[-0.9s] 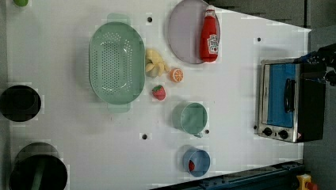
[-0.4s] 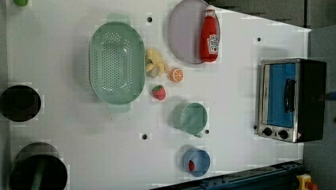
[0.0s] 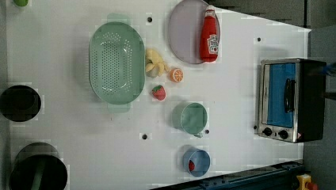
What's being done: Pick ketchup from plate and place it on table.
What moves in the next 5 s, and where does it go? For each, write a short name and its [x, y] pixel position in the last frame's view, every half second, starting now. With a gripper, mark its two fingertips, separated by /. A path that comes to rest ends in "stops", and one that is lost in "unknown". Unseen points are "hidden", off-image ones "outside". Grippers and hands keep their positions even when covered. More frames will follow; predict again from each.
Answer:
red ketchup bottle: [209, 37] [209, 37] [209, 37] [209, 37] [209, 37] [211, 34] [213, 32] [217, 30] [260, 27] [304, 42] [281, 67]
black robot gripper: [321, 71]/[322, 95] [237, 71]/[255, 85] [225, 59]/[242, 68] [214, 49]/[231, 54] [205, 42]/[220, 46] [205, 41]/[219, 44] [204, 39]/[217, 42] [205, 39]/[218, 41] [244, 35]/[256, 39] [285, 51]/[296, 53] [265, 75]/[276, 77]

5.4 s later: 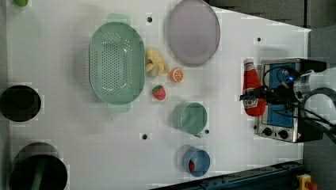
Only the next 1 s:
red ketchup bottle: [253, 91] [240, 92] [227, 94]
black robot gripper: [240, 98]/[252, 100] [235, 95]/[248, 100] [231, 93]/[245, 100]

